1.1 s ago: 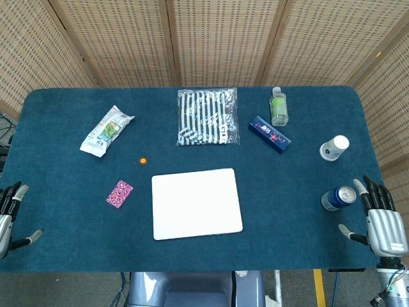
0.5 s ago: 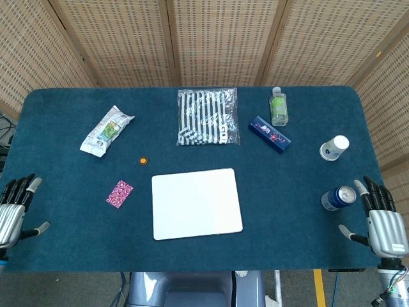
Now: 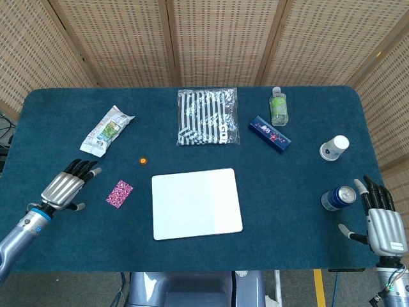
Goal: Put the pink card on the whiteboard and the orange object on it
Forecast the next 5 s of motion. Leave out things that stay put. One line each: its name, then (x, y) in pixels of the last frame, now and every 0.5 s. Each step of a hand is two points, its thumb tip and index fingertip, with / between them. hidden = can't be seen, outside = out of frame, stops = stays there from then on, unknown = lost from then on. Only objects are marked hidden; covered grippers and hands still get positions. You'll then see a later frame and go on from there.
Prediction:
pink patterned card: (120, 194) (120, 194) (120, 194) (120, 194) (120, 195) (118, 195) (116, 194) (133, 195) (163, 197) (187, 199) (187, 198)
left robot hand: (84, 205)/(100, 169) (98, 207)/(115, 177) (105, 207)/(123, 180) (109, 207)/(127, 181) (110, 208)/(127, 181) (109, 207)/(126, 180) (108, 204)/(123, 179) (125, 203)/(140, 180) (155, 205)/(171, 182) (174, 211)/(201, 178) (156, 189)/(176, 154)

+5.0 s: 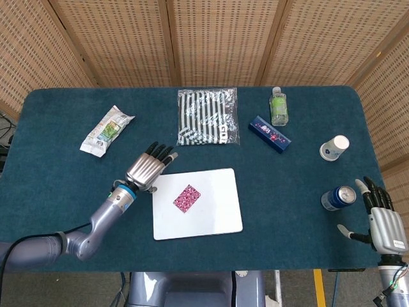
small round orange object: (143, 161) (143, 161) (143, 161) (143, 161) (142, 161) (141, 161) (140, 158) (155, 166) (177, 190) (186, 200) (185, 200)
left robot hand: (156, 189)/(176, 154) (131, 166)/(141, 143) (134, 169)/(143, 149) (141, 168)/(149, 153) (141, 167)/(149, 154) (140, 166)/(146, 156) (139, 164)/(144, 153) (154, 173)/(160, 162) (174, 196)/(183, 184) (183, 206)/(196, 190) (168, 201)/(191, 169)

